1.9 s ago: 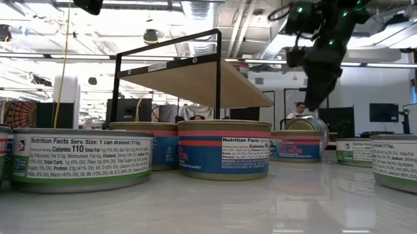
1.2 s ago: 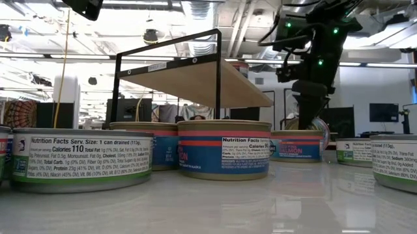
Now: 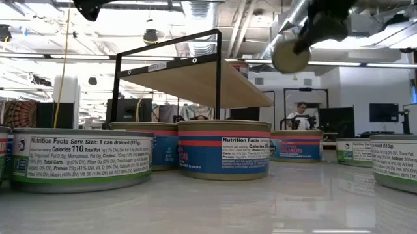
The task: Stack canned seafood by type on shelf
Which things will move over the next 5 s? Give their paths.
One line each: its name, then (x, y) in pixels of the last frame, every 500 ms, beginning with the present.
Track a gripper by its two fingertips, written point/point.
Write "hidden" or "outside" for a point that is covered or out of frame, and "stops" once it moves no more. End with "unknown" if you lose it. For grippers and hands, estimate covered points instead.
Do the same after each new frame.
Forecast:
blue and pink salmon can: (291, 57) (264, 45) (240, 38) (234, 49) (235, 50) (236, 49) (237, 48) (237, 48) (236, 51) stops
robot's right gripper: (293, 50)/(294, 40) (258, 28)/(260, 14) (243, 42)/(244, 29) (236, 54)/(236, 41) (240, 60)/(239, 44) (240, 59)/(239, 40) (241, 55)/(240, 37) (245, 58)/(242, 41) (244, 57)/(241, 42) (248, 51)/(247, 37) (276, 76)/(273, 80)

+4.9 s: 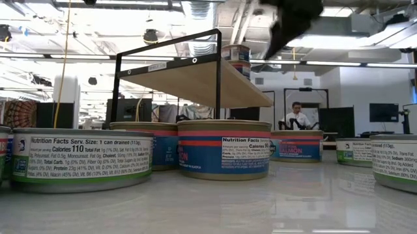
blue and pink salmon can: (296, 146) (296, 146) (296, 146) (297, 143) (300, 135) (289, 135) (283, 135) (283, 135) (283, 135) (292, 112) (306, 77)
robot's right gripper: (268, 60)/(264, 63) (285, 105)/(285, 113) (291, 134)/(291, 138) (295, 142)/(296, 145) (308, 149)/(308, 149) (313, 122)/(314, 122) (282, 101)/(292, 103) (272, 122)/(285, 118) (279, 146)/(287, 140) (293, 121)/(297, 117) (305, 87)/(307, 85)

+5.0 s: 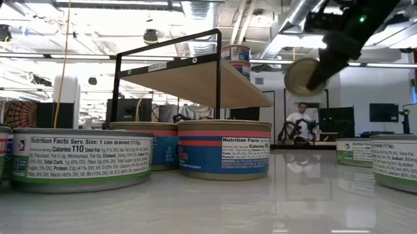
blue and pink salmon can: (306, 77) (283, 23) (251, 13) (246, 27) (243, 34) (239, 36) stops
robot's left gripper: outside outside outside (163, 3)/outside (174, 9)/outside (175, 8)/outside (173, 12)/outside (173, 10)/outside (173, 10)/outside (177, 15)/(178, 2) (199, 32)/(202, 25)
robot's right gripper: (305, 87)/(307, 85) (283, 34)/(285, 26) (254, 24)/(253, 11) (247, 43)/(244, 30) (249, 48)/(245, 35) (245, 50)/(241, 33) (242, 52)/(236, 29) (244, 51)/(236, 29) (242, 45)/(235, 23) (244, 44)/(236, 22) (247, 47)/(239, 27)

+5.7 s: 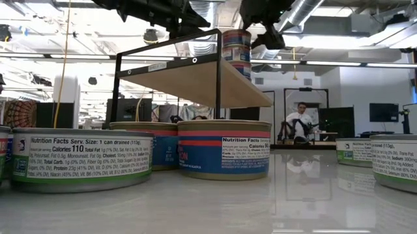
green and white tuna can: (40, 157) (40, 157) (40, 157) (40, 157) (40, 157) (41, 156) (41, 156) (52, 149) (83, 130) (103, 135) (110, 136)
robot's left gripper: (202, 34)/(205, 27) outside outside outside (55, 42)/(28, 12) (36, 108)/(30, 86) (17, 144)/(12, 132) (13, 151)/(13, 151) (13, 145)/(13, 145) (71, 81)/(71, 81) (81, 66)/(95, 62)
robot's right gripper: (250, 46)/(244, 28) (271, 38)/(272, 24) (283, 41)/(282, 44) (339, 92)/(326, 101) (320, 91)/(315, 95) (299, 78)/(298, 81) (301, 71)/(298, 76) (299, 63)/(295, 70) (297, 60)/(293, 68) (297, 56)/(294, 64) (292, 50)/(289, 59)

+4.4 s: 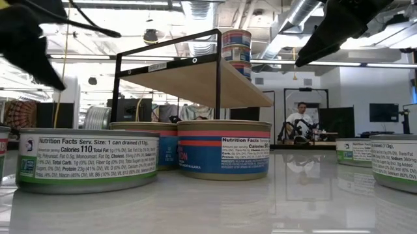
green and white tuna can: (102, 135) (109, 136) (112, 136) (110, 136) (104, 136) (93, 136) (89, 136) (97, 127) (121, 97) (145, 54) (167, 22)
robot's left gripper: (64, 86)/(65, 86) (81, 66)/(94, 62) (93, 74)/(105, 67) (99, 96)/(117, 87) (94, 111)/(117, 103) (87, 117)/(109, 113) (79, 117)/(94, 115) (85, 115)/(94, 114) (115, 81)/(123, 78) (143, 34)/(147, 29) (164, 11)/(157, 14)
robot's right gripper: (298, 57)/(295, 64) (293, 51)/(290, 60) (287, 48)/(285, 56) (285, 52)/(282, 58) (284, 49)/(280, 54) (285, 45)/(280, 52) (284, 43)/(279, 50) (283, 43)/(279, 50) (282, 41)/(278, 49) (286, 48)/(282, 52) (285, 34)/(285, 41)

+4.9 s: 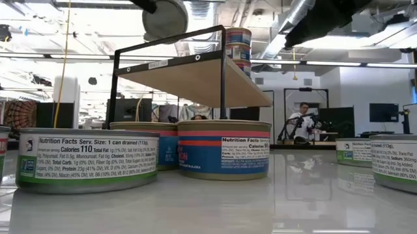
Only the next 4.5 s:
green and white tuna can: (165, 20) (176, 31) (188, 42) (195, 58) stops
green and white tuna can: (365, 152) (365, 152) (365, 152) (365, 152) (365, 152) (365, 152) (364, 151) (359, 137) (375, 134) (379, 134)
robot's left gripper: (158, 13)/(153, 14) (196, 35)/(188, 42) (196, 42)/(187, 51) (193, 34)/(177, 45) outside outside outside outside outside outside
robot's right gripper: (286, 39)/(284, 45) (280, 26)/(283, 36) (279, 24)/(282, 34) (278, 23)/(282, 33) (303, 68)/(301, 78) (344, 118)/(333, 126) (360, 144)/(350, 148) (345, 153)/(345, 153) (331, 120)/(329, 120) (389, 89)/(359, 98)

